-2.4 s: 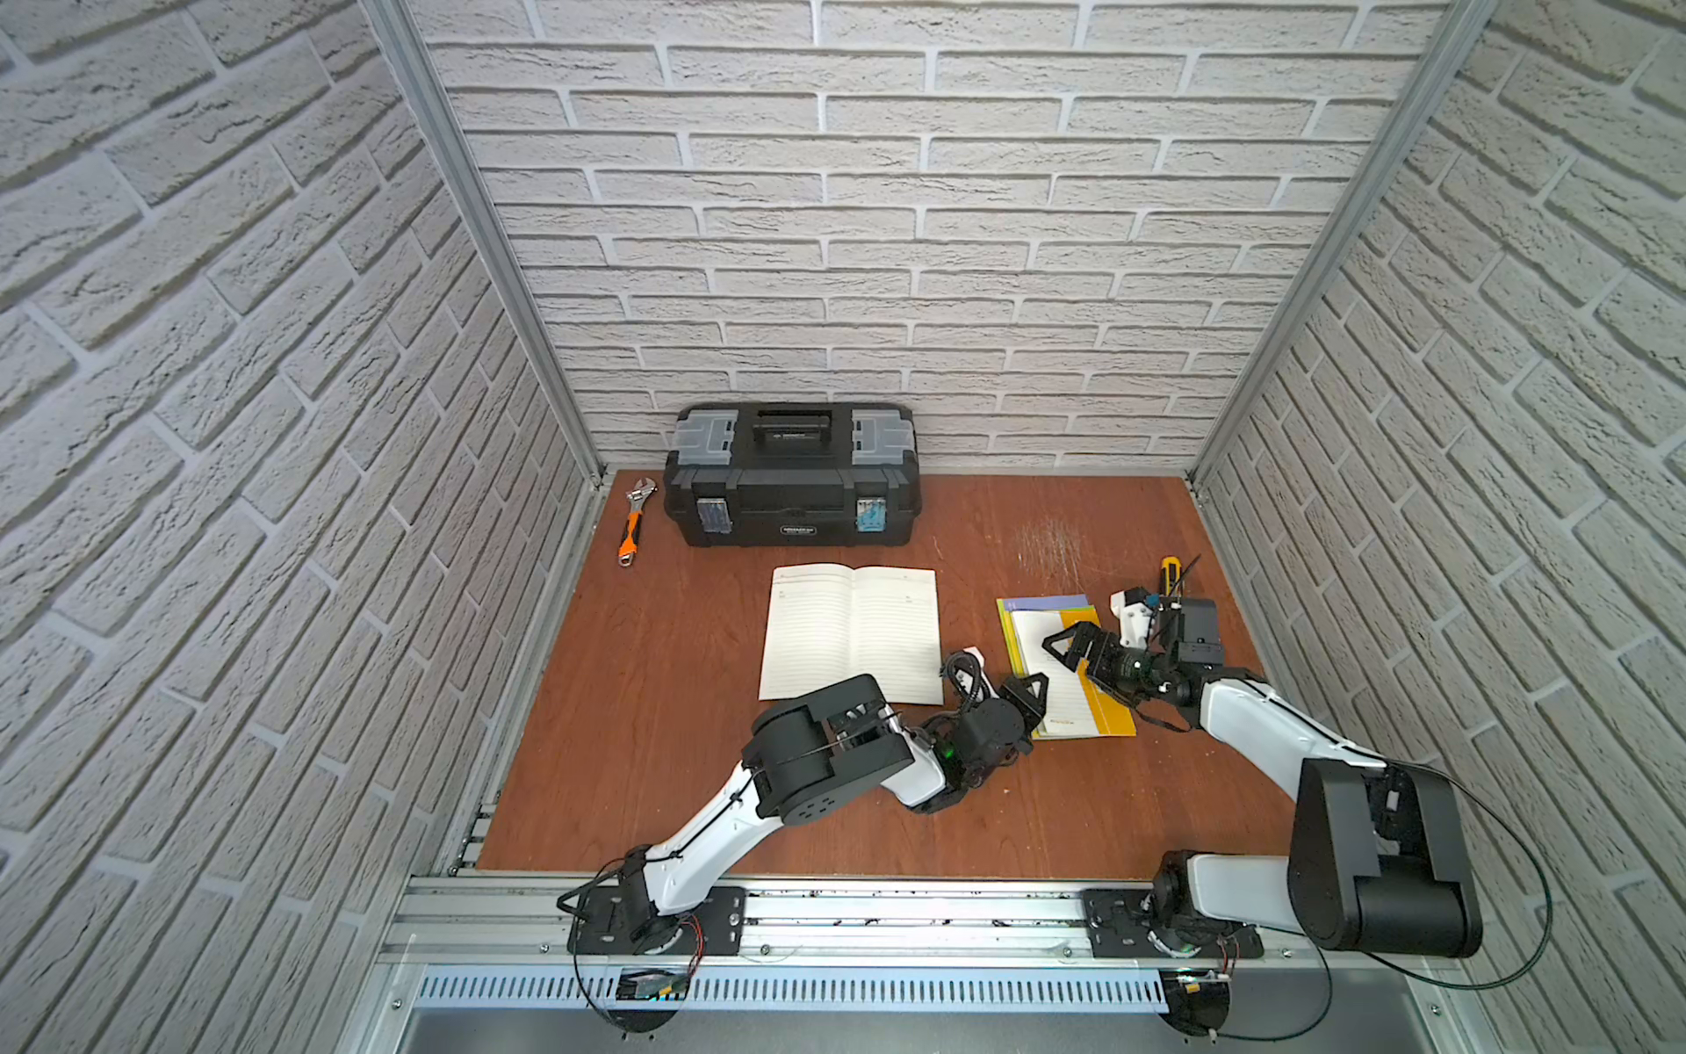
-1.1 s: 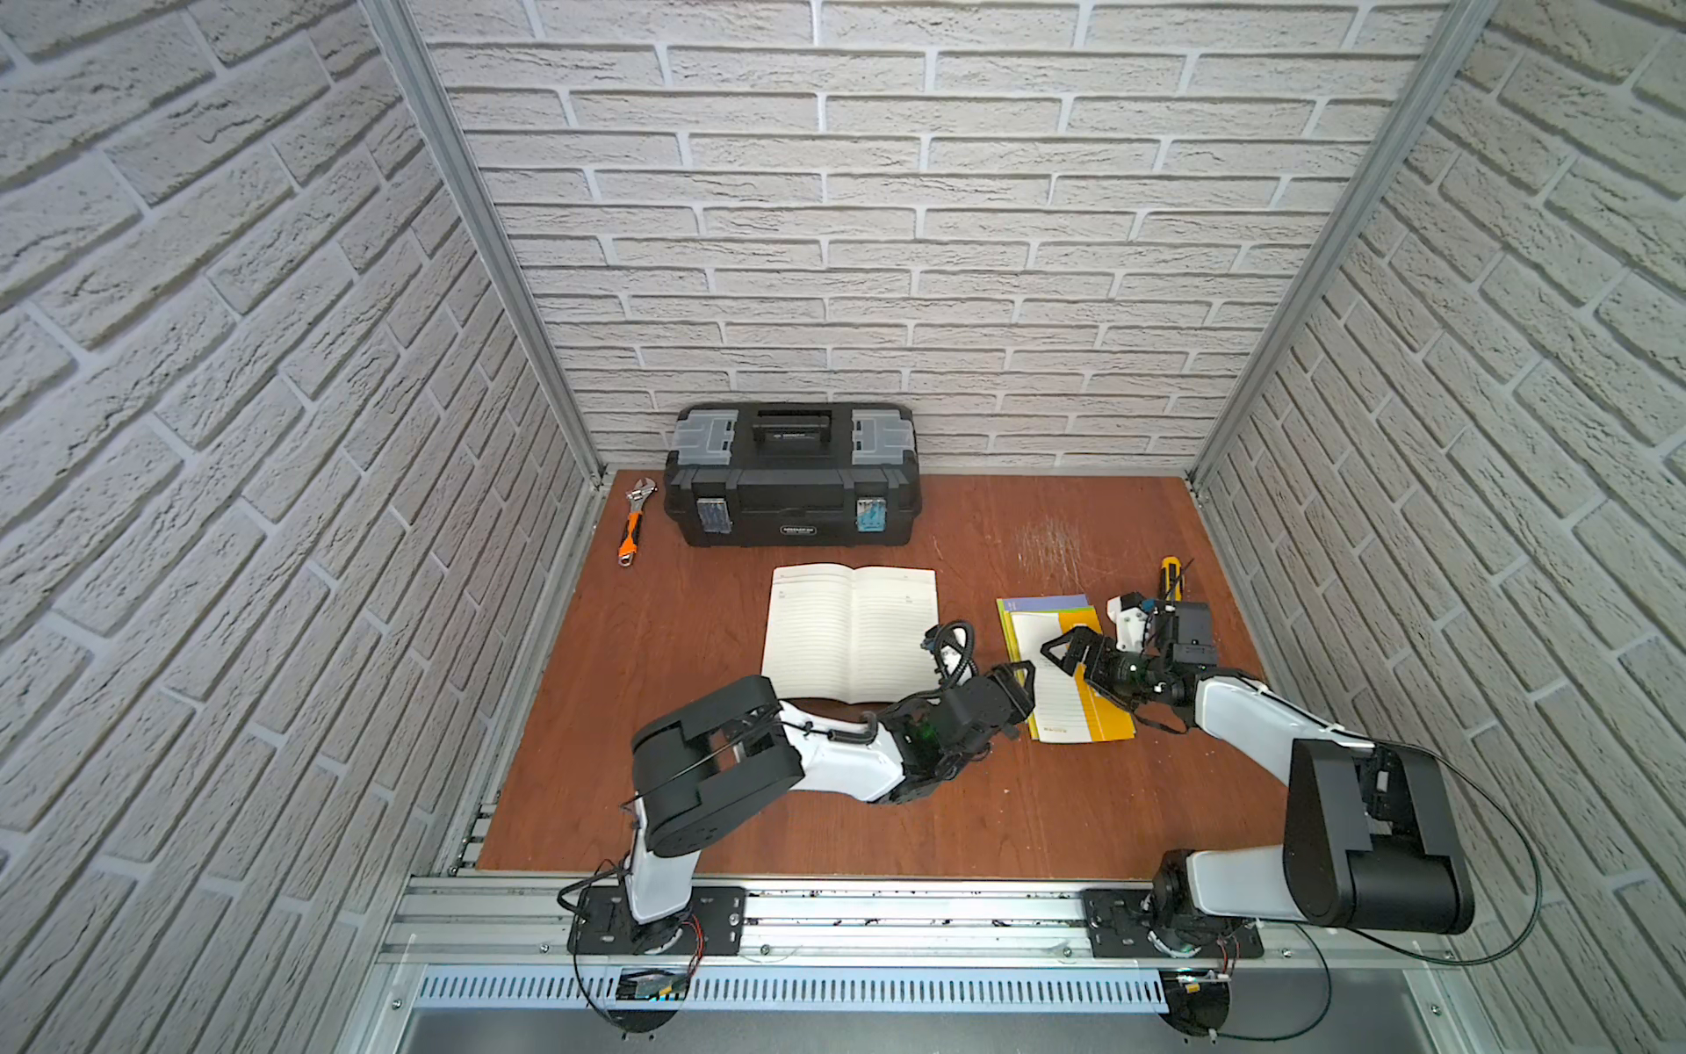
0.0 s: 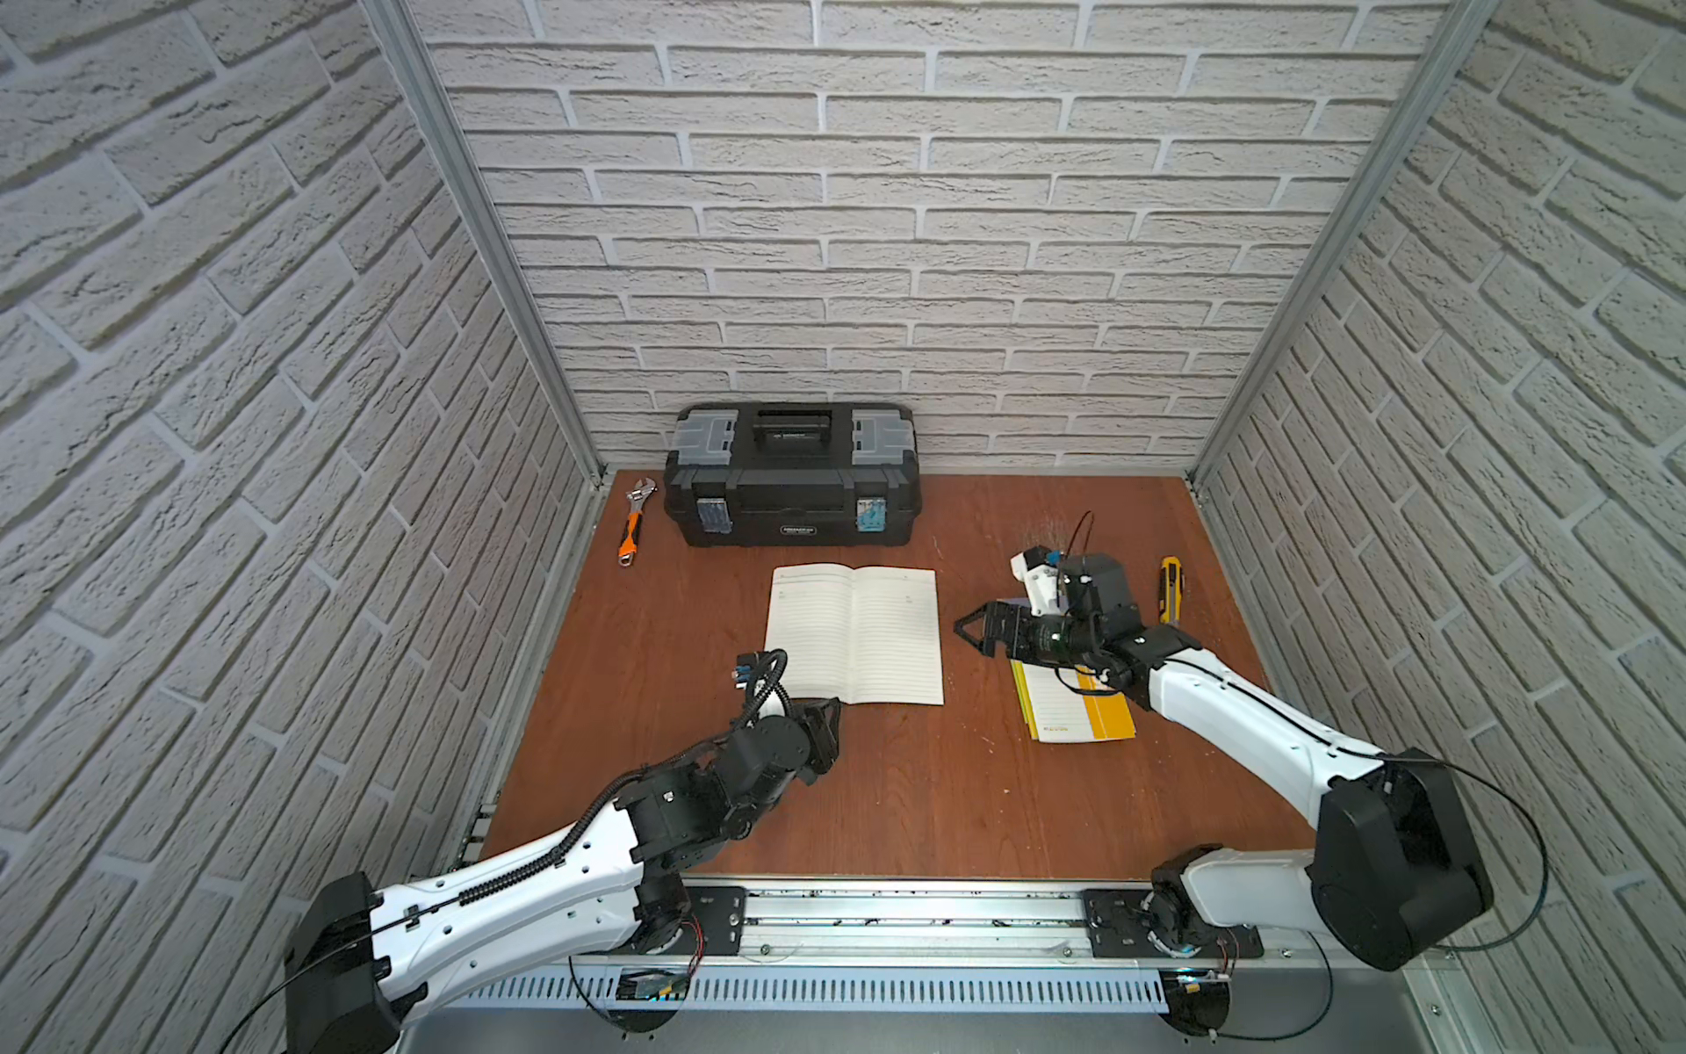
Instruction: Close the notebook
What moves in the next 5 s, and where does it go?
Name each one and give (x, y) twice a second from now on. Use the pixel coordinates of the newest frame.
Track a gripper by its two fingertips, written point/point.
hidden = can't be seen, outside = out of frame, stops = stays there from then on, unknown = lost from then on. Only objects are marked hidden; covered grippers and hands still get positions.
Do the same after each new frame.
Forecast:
robot's left gripper: (804, 708)/(837, 703) (798, 729)/(831, 718) (784, 734)/(816, 717) (792, 719)/(819, 699) (803, 716)/(824, 690) (802, 709)/(822, 684) (809, 705)/(827, 681) (810, 678)/(828, 655) (797, 671)/(818, 649) (795, 659)/(812, 642) (817, 651)/(820, 649)
robot's right gripper: (955, 627)/(1000, 637) (894, 634)/(939, 640) (871, 643)/(917, 648) stops

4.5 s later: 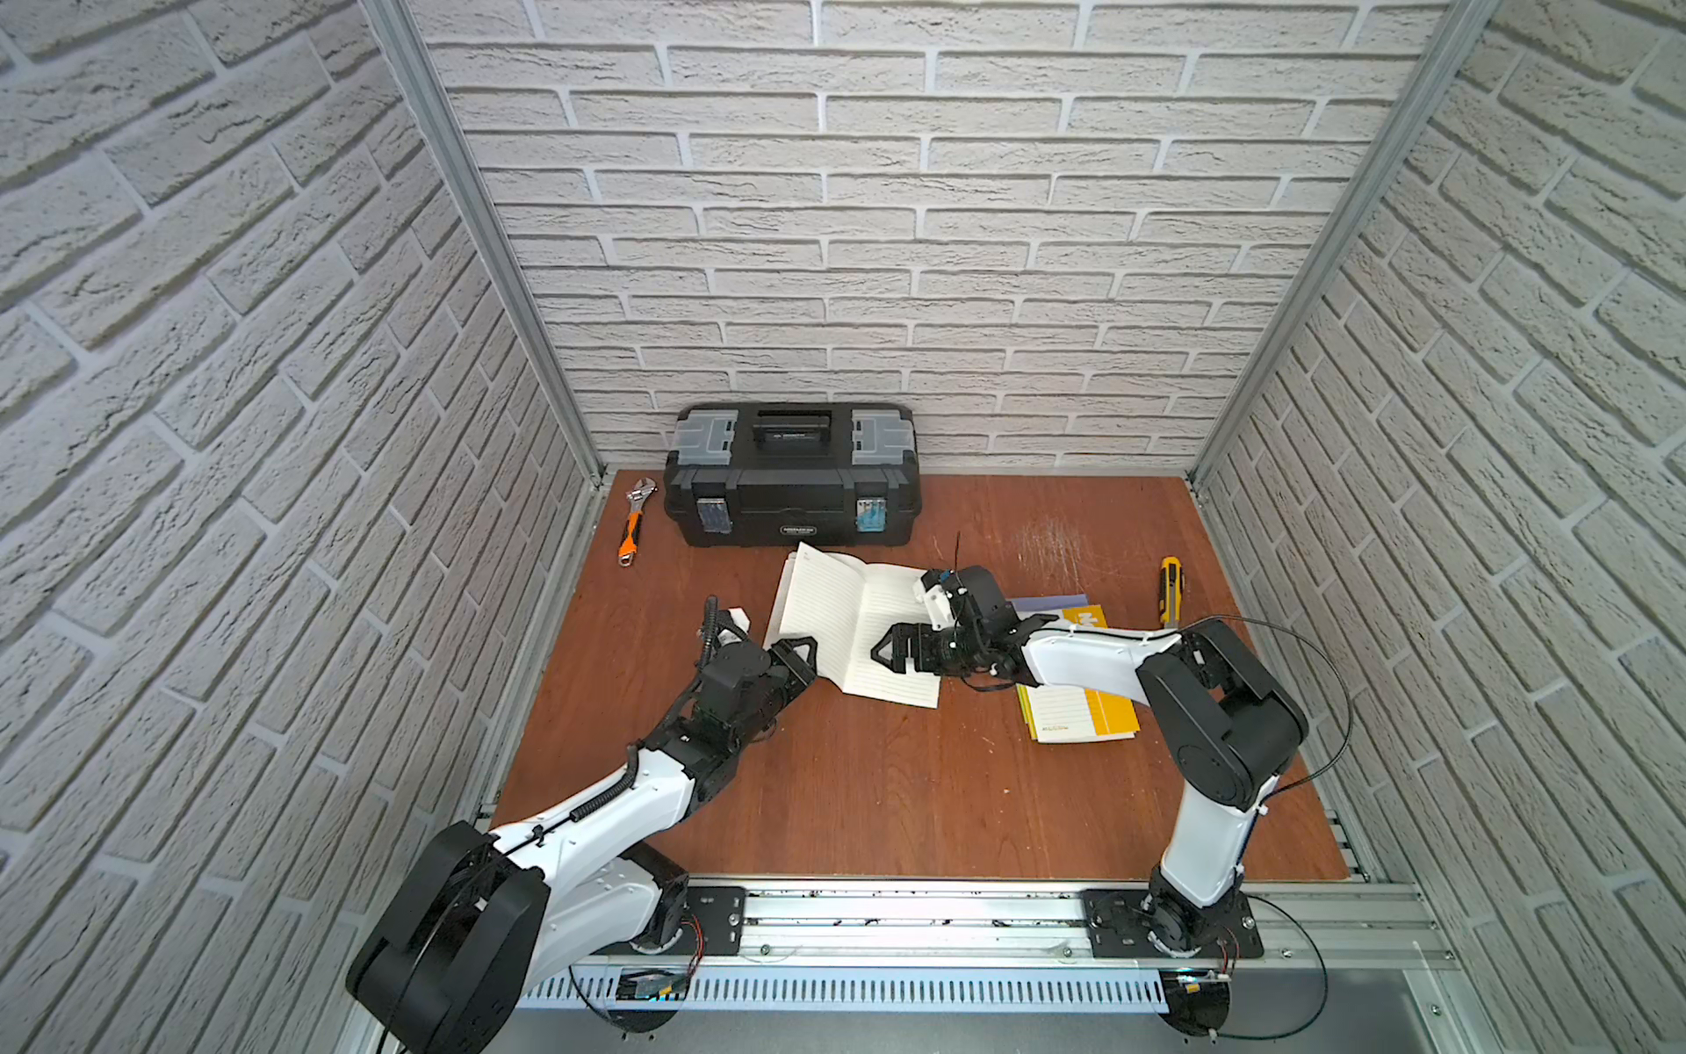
robot's left gripper: (795, 659)/(812, 642) (817, 651)/(820, 649) (838, 667)/(847, 665) (861, 665)/(871, 663) (874, 673)/(884, 673) (838, 673)/(851, 666) (813, 697)/(825, 686) stops
robot's right gripper: (872, 655)/(918, 658) (872, 654)/(918, 658) (871, 654)/(917, 658) (873, 645)/(918, 649) (885, 617)/(928, 622) (879, 643)/(920, 654) stops

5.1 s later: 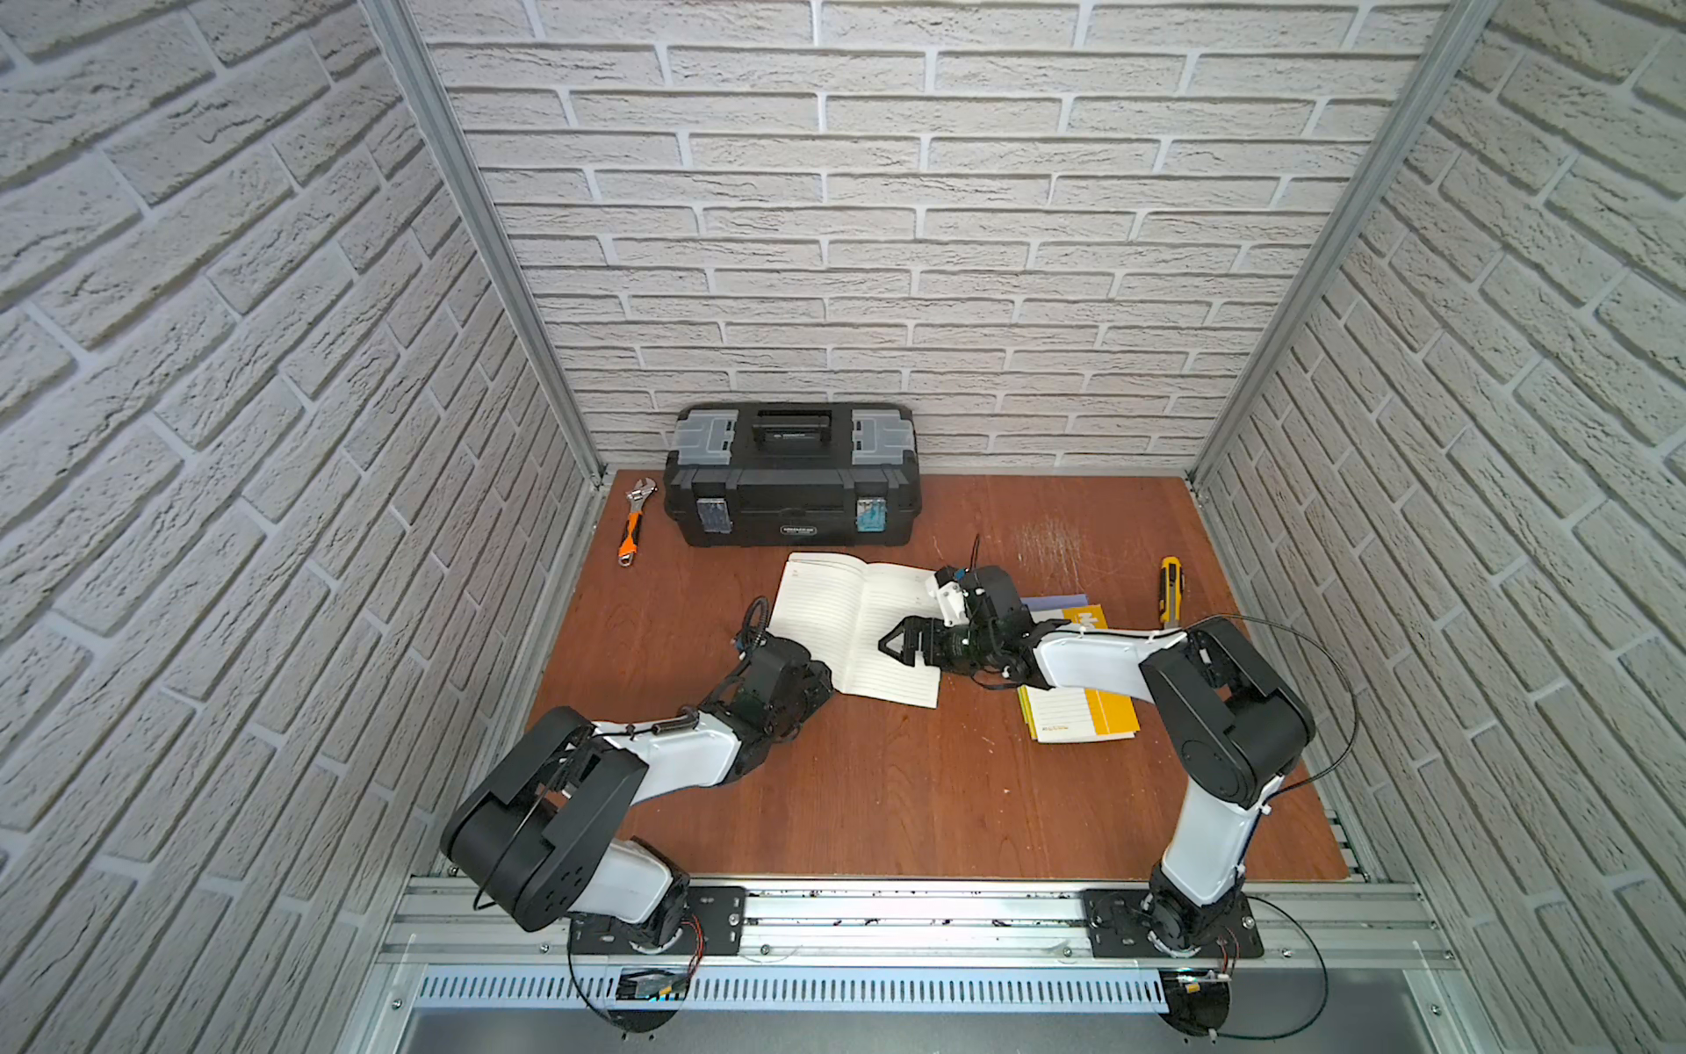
white and yellow notebook: (853, 627) (857, 624) (860, 621) (869, 619) (892, 622) (912, 626) (927, 635) (946, 657) (947, 664) (954, 675) (954, 679)
robot's left gripper: (814, 683)/(827, 671) (820, 665)/(833, 652) (824, 653)/(831, 648) (828, 653)/(828, 652) (860, 653)/(861, 653) (873, 658)/(874, 658) (908, 684)/(909, 684) (935, 712)/(936, 712) (944, 716)/(945, 716) (944, 718)/(950, 722) (968, 730)/(999, 758)
robot's right gripper: (880, 645)/(923, 654) (880, 646)/(923, 654) (880, 646)/(922, 655) (880, 646)/(922, 655) (892, 621)/(919, 641) (907, 595)/(933, 612) (940, 592)/(976, 608) (948, 573)/(985, 588) (928, 606)/(964, 623) (926, 639)/(965, 656) (924, 636)/(962, 652)

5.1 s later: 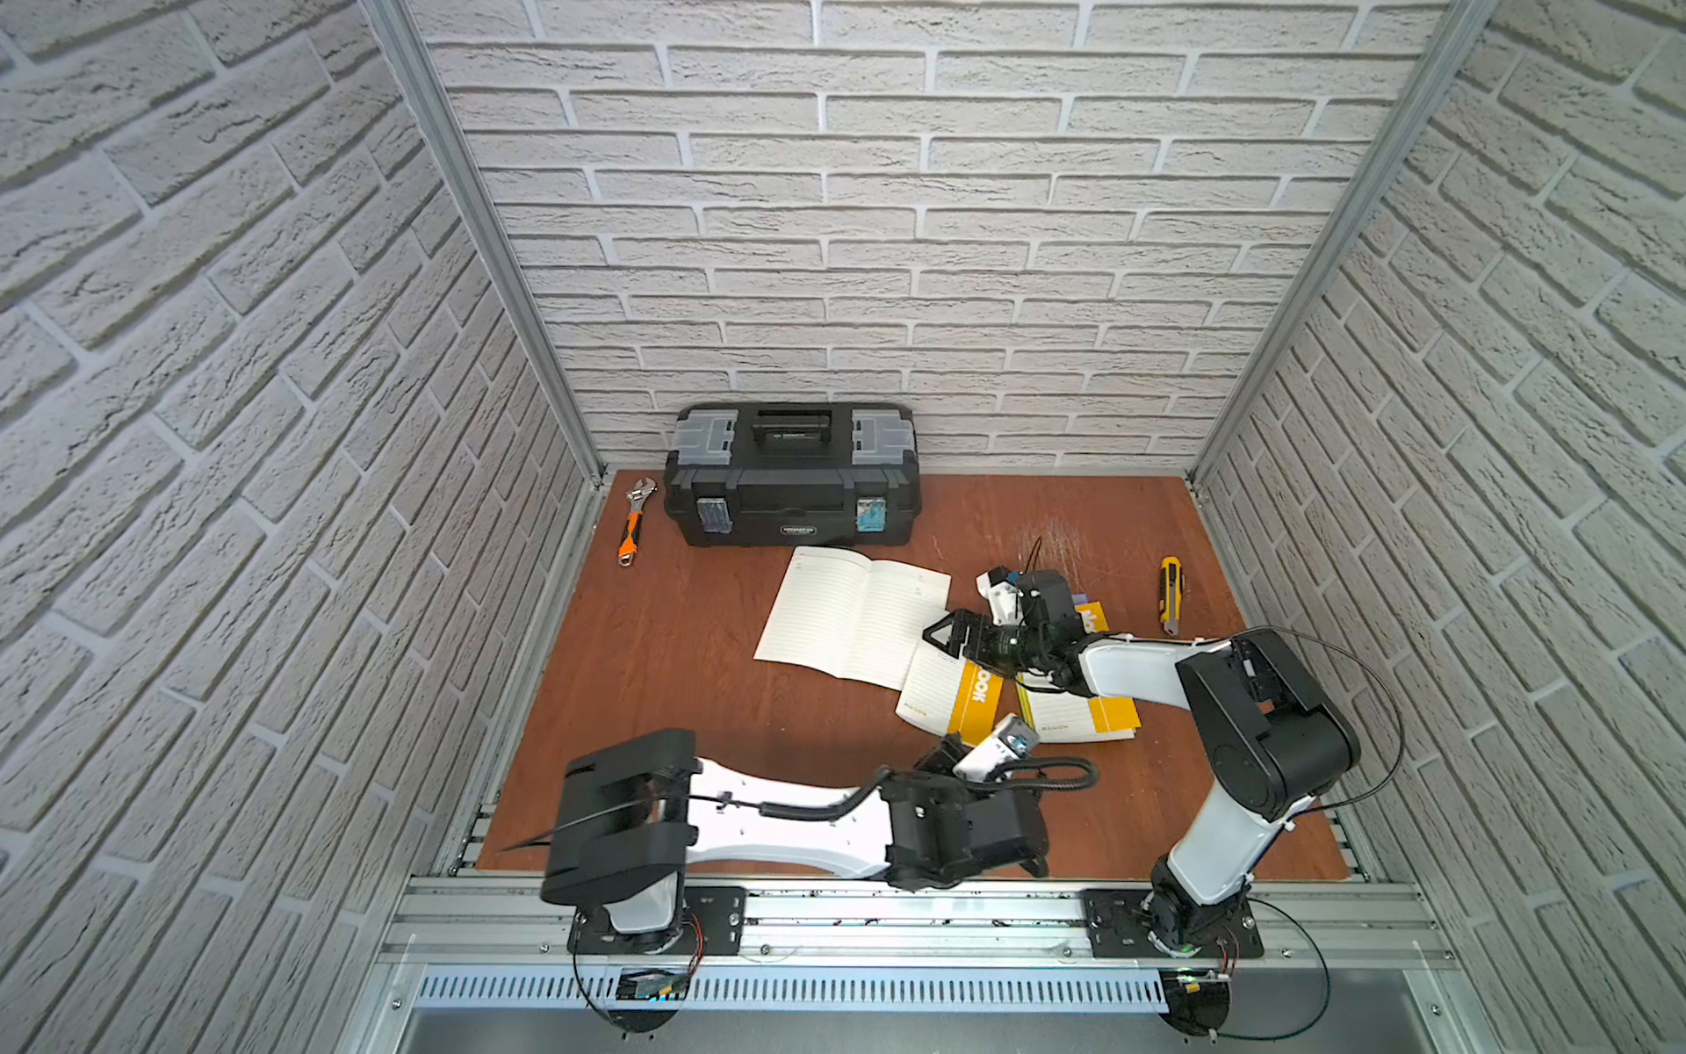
white and yellow notebook: (954, 680) (954, 680) (954, 680) (954, 680) (954, 680) (955, 678) (962, 665) (991, 624) (1062, 622) (1079, 626) (1067, 647)
robot's left gripper: (956, 734)/(989, 764) (886, 690)/(909, 696) (897, 688)/(912, 685) (903, 680)/(920, 676) (901, 681)/(918, 677) (916, 680)/(923, 677) (922, 668)/(923, 667) (954, 629)/(955, 629) (1037, 631)/(1038, 631) (1049, 640)/(1049, 640) (1040, 666)/(1041, 665)
robot's right gripper: (924, 636)/(962, 652) (924, 638)/(963, 653) (929, 643)/(969, 659) (930, 645)/(970, 660) (929, 645)/(969, 660) (929, 645)/(969, 660) (926, 632)/(964, 647) (999, 545)/(1037, 555) (1072, 566)/(1114, 589) (1072, 592)/(1114, 617) (1062, 608)/(1101, 634)

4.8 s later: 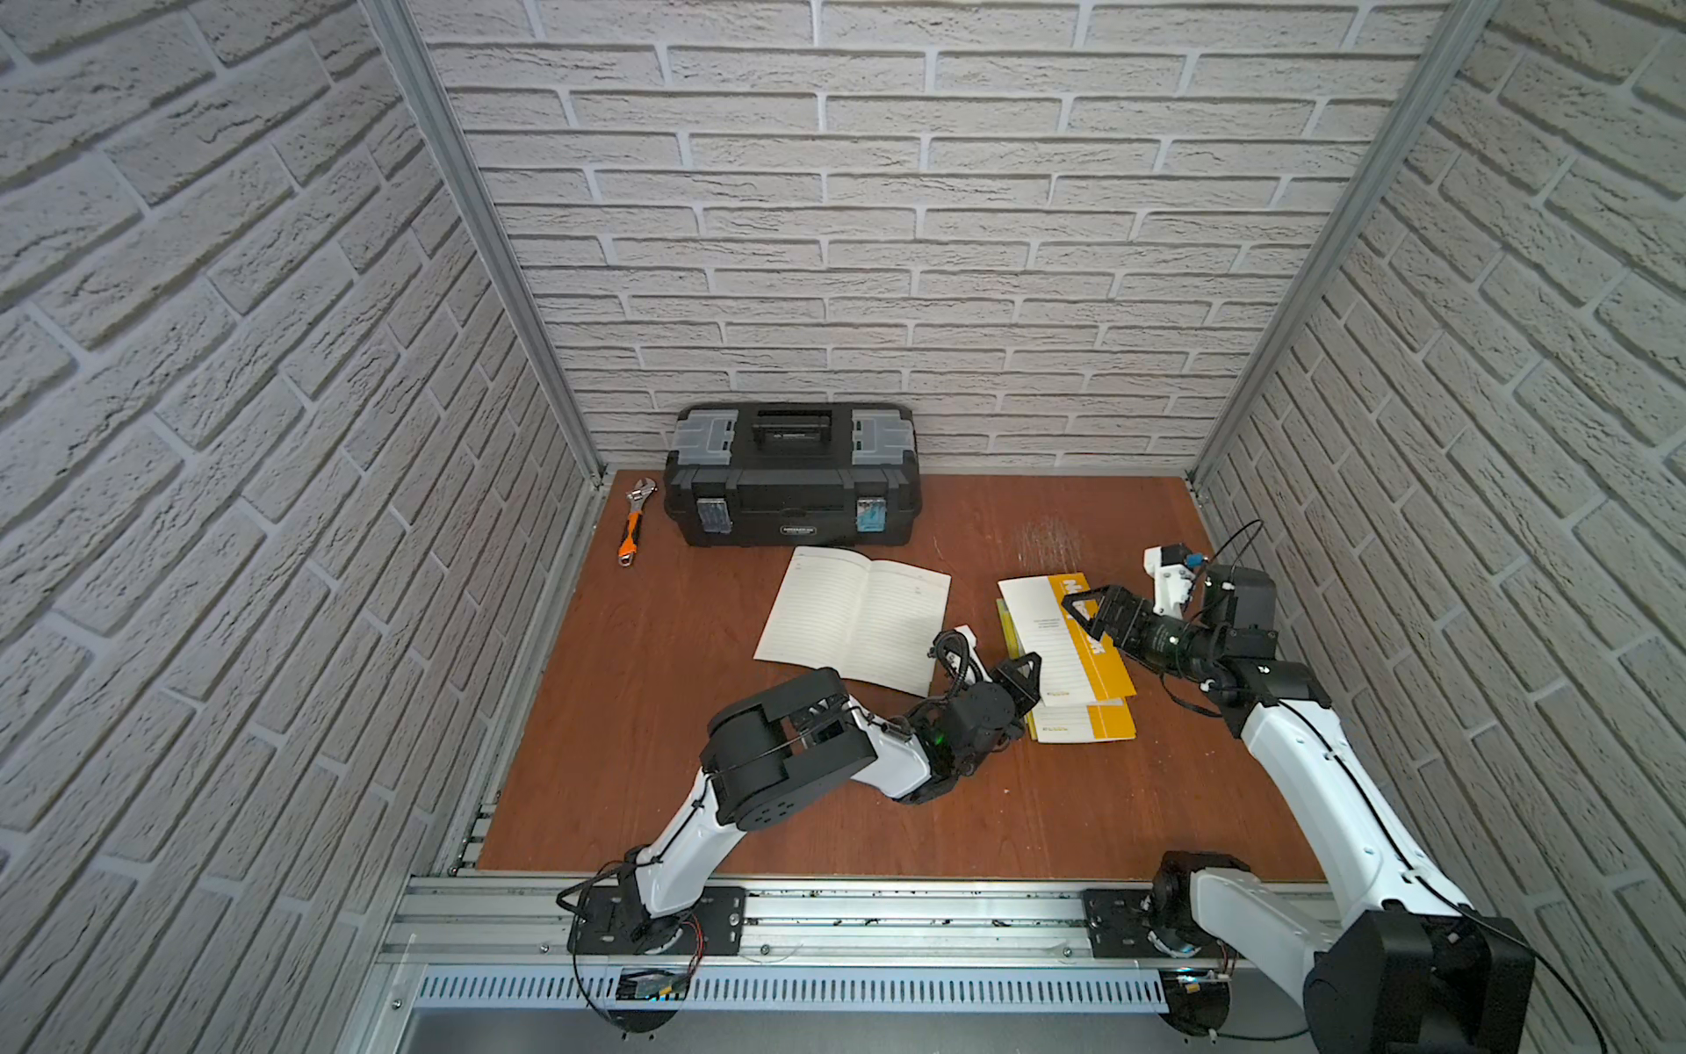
white and yellow notebook: (1067, 640) (1067, 660) (1067, 672) stops
robot's left gripper: (1039, 659)/(1039, 659) (1045, 675)/(1046, 674) (1046, 684)/(1046, 683) (1038, 690)/(1039, 689) (1022, 683)/(1029, 680) (987, 678)/(996, 677) (877, 682)/(889, 681) (805, 696)/(820, 693) stops
robot's right gripper: (1066, 600)/(1106, 626) (1057, 613)/(1095, 640) (1045, 641)/(1082, 669) (1039, 648)/(1077, 676) (1039, 648)/(1076, 675) (1039, 648)/(1076, 675) (1040, 623)/(1078, 645) (956, 649)/(996, 667) stops

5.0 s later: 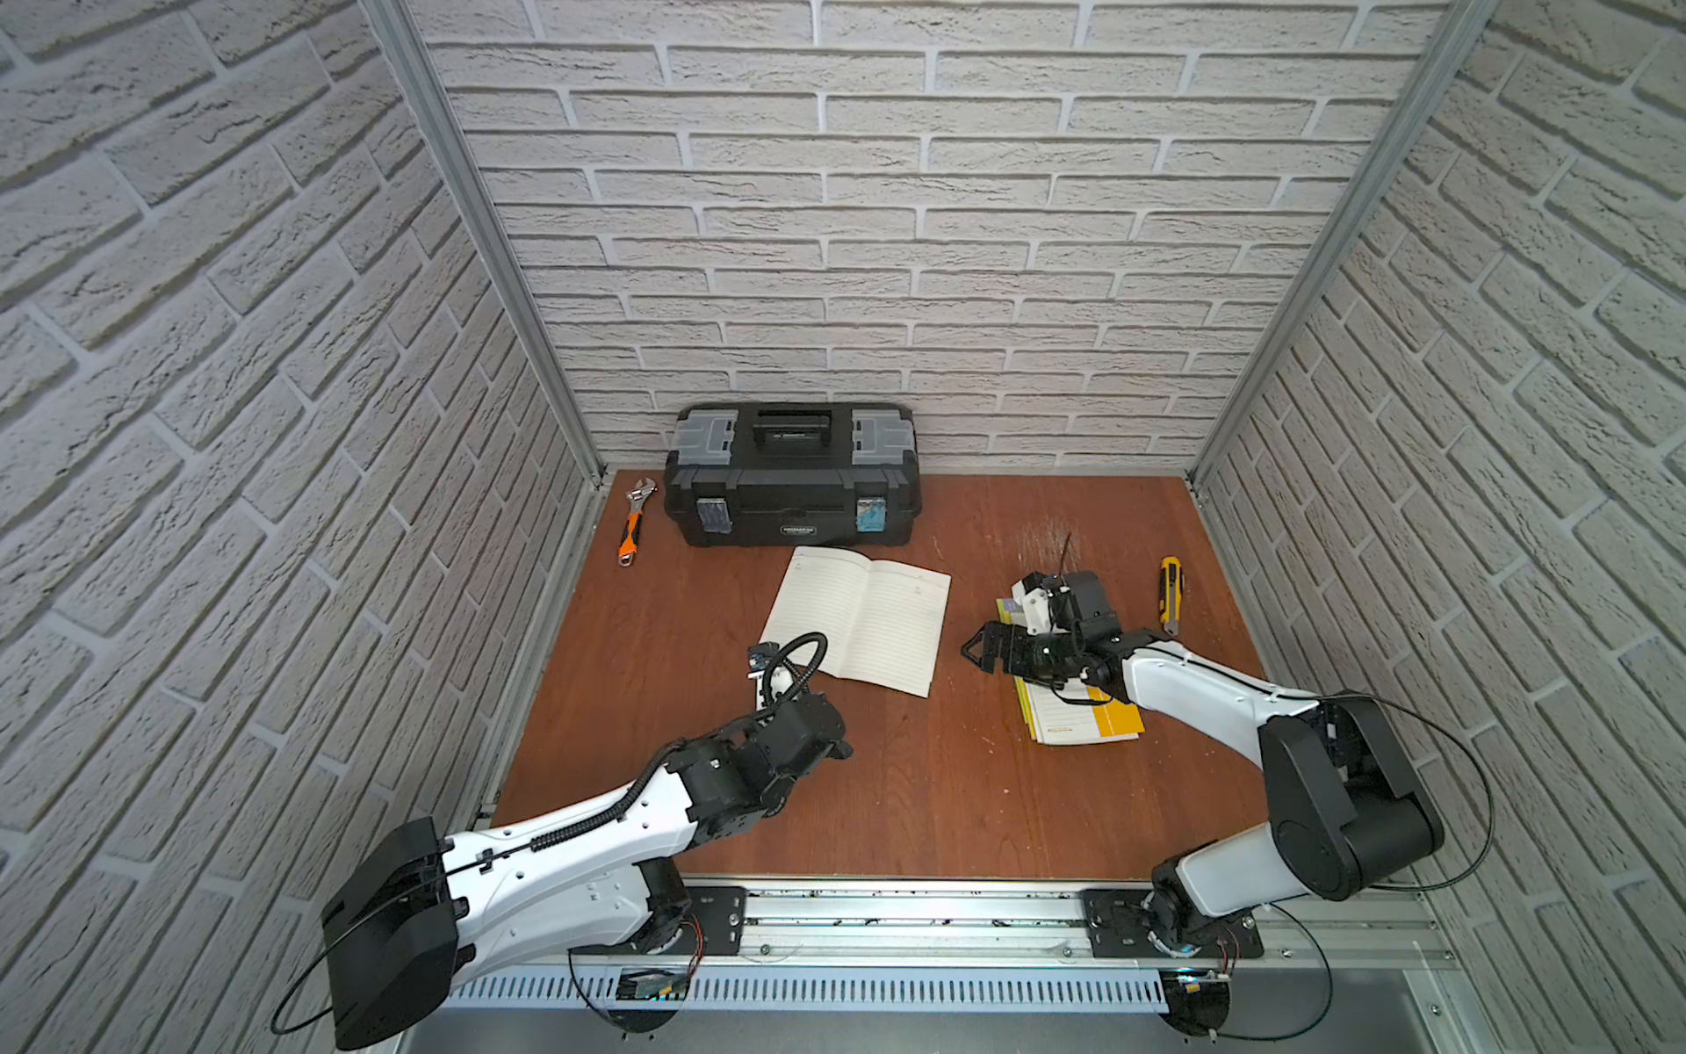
white and yellow notebook: (856, 619) (856, 619) (856, 619) (856, 619) (856, 619) (856, 619) (866, 628) (892, 650) (922, 664) stops
robot's left gripper: (799, 703)/(822, 697) (785, 689)/(808, 674) (799, 681)/(815, 663) (803, 686)/(817, 667) (805, 674)/(816, 658) (817, 664)/(817, 663) (824, 669)/(824, 668) (858, 661)/(859, 661) (865, 694)/(866, 694) (869, 694)/(870, 695) (902, 727)/(903, 728)
robot's right gripper: (962, 651)/(1011, 664) (898, 621)/(941, 632) (875, 631)/(918, 644) (876, 634)/(921, 647) (876, 636)/(921, 648) (876, 637)/(921, 648) (877, 638)/(921, 649) (883, 637)/(928, 646) (914, 614)/(957, 625) (952, 609)/(993, 627) (971, 588)/(1012, 608)

